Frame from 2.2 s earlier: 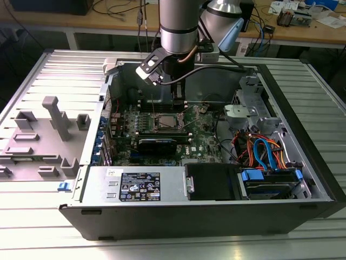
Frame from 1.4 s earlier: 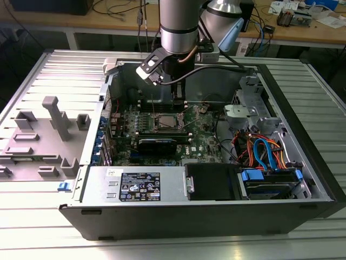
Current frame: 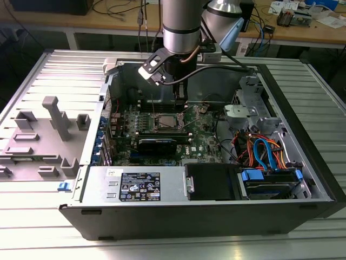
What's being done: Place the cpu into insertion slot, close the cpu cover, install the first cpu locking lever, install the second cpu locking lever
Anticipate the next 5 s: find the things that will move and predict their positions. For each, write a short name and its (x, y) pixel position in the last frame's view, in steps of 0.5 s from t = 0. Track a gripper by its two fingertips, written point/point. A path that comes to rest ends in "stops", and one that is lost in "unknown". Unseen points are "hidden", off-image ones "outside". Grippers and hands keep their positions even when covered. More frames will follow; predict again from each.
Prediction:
gripper: (179, 109)/(179, 109) (179, 109)/(179, 109) (180, 109)/(180, 109) (181, 109)/(181, 109) (181, 109)/(181, 109) (181, 109)/(181, 109) (182, 109)/(182, 109) (183, 109)/(183, 109) (186, 109)/(186, 109) stops

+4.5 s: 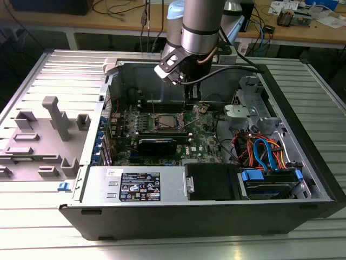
gripper: (188, 109)/(188, 109) (189, 109)/(189, 109) (189, 109)/(189, 109) (190, 109)/(190, 109) (190, 109)/(190, 109) (190, 109)/(190, 109) (191, 109)/(191, 109) (197, 109)/(197, 109) (200, 109)/(200, 109) (202, 109)/(202, 109) (204, 109)/(204, 109)

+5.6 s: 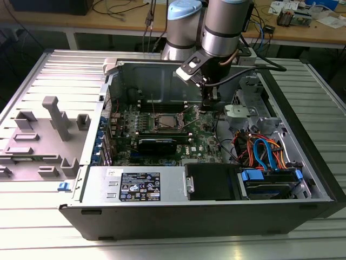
metal CPU cover frame: (189, 116) (189, 116) (189, 116) (189, 116) (189, 116) (188, 115) (186, 114) (185, 114) (184, 113) (182, 113) (177, 115)
gripper: (204, 110)/(204, 110) (204, 110)/(204, 110) (205, 111)/(205, 111) (205, 113)/(205, 112) (204, 113)/(204, 113) (202, 112)/(202, 112) (198, 112)/(198, 112) (193, 112)/(193, 112) (192, 111)/(192, 111) (190, 110)/(190, 110) (188, 110)/(188, 110)

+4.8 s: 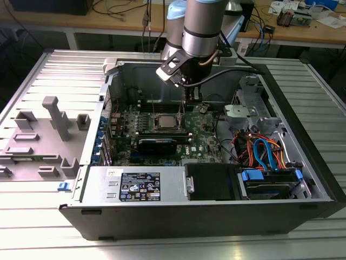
metal CPU cover frame: (181, 113) (172, 118) (168, 121) stops
gripper: (189, 110)/(189, 110) (186, 110)/(186, 110) (185, 110)/(185, 110) (183, 110)/(183, 110) (178, 113)/(178, 112) (171, 115)/(171, 115) (164, 117)/(164, 116) (161, 119)/(161, 118) stops

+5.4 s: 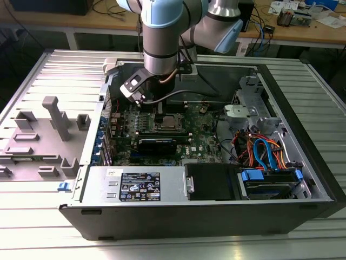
gripper: (159, 122)/(159, 121) (159, 122)/(159, 122) (159, 121)/(159, 121) (161, 121)/(161, 121) (167, 121)/(167, 121) (167, 121)/(167, 121) (167, 121)/(167, 121) (167, 121)/(167, 121) stops

